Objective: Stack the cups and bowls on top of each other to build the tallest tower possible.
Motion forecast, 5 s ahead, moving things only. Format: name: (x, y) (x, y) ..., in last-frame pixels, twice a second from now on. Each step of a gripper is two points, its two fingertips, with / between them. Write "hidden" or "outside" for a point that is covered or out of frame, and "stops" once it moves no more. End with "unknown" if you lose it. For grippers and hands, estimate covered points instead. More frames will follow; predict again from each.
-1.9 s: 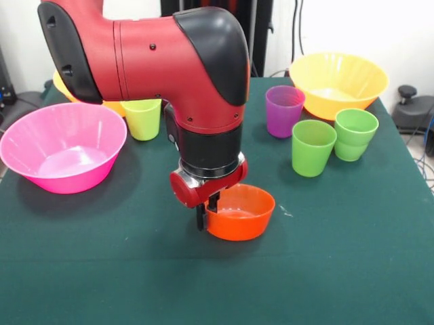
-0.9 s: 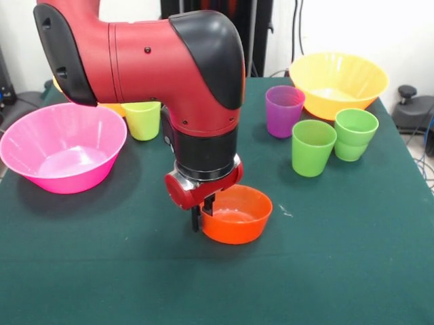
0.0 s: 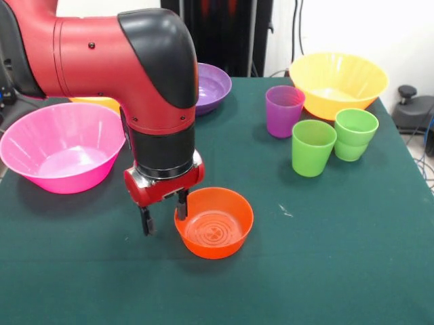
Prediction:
gripper: (179, 219)/(156, 230) (175, 218)/(151, 228) (155, 187)/(129, 197) (118, 148)/(88, 156) (78, 131)/(46, 136) (86, 135)/(57, 142) (119, 156)/(93, 164) (145, 162)/(121, 171) (152, 161)/(129, 171) (130, 135)/(104, 142) (123, 131)/(97, 138)

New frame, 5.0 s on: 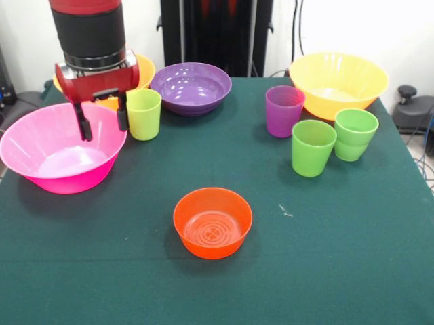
gripper: (123, 130)/(96, 138) (147, 152)/(124, 161) (165, 159)/(144, 169) (139, 144)/(115, 152) (106, 110)/(78, 116) (115, 80)/(89, 86) (146, 88)/(123, 95) (168, 99)/(147, 107) (169, 97)/(148, 105) (157, 91)/(135, 99) (166, 95)/(144, 103)

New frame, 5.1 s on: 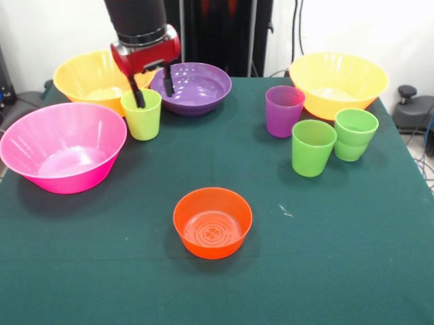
gripper: (174, 98)/(153, 106) (177, 100)/(157, 109) (165, 103)/(144, 112) (163, 107)/(142, 116) (161, 103)/(139, 112) (160, 82)/(139, 90) (194, 68)/(175, 77) (246, 75)/(231, 89) (277, 63)/(269, 80) (263, 63)/(256, 81) (227, 82)/(218, 97)

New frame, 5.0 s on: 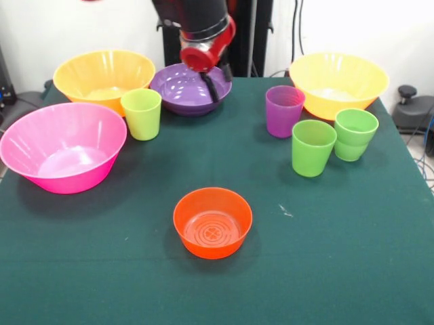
gripper: (230, 81)/(221, 96) (201, 100)/(189, 114) (205, 106)/(193, 119) (229, 100)/(223, 114) (234, 97)/(238, 112) (240, 125)/(254, 139) (235, 134)/(252, 147) (174, 87)/(188, 101) (124, 45)/(133, 58) (114, 34)/(121, 45) (128, 20)/(134, 31)

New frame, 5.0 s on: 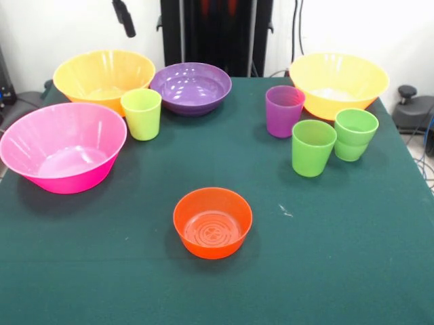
gripper: (128, 20)/(134, 31) (149, 25)/(155, 33) (158, 44)/(163, 51) (171, 65)/(175, 72) (185, 74)/(189, 80) (203, 77)/(206, 84) (218, 84)/(221, 90) (228, 85)/(231, 92) (223, 86)/(224, 93) (216, 94)/(216, 101) (217, 101)/(217, 107)

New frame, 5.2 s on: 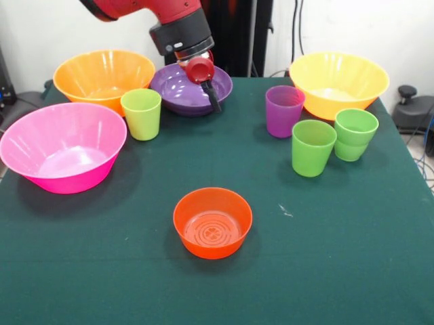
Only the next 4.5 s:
shallow purple bowl: (191, 89) (193, 87) (193, 88) (200, 88) (202, 89) (204, 89) (206, 90) (206, 94) (207, 98) (211, 99)
gripper: (219, 102)/(219, 109) (220, 102)/(221, 109) (210, 105)/(210, 111) (204, 109)/(204, 111) (208, 109)/(208, 111) (213, 106)/(214, 109) (212, 101)/(213, 103) (204, 98)/(204, 98) (204, 97)/(204, 97) (215, 96)/(215, 96)

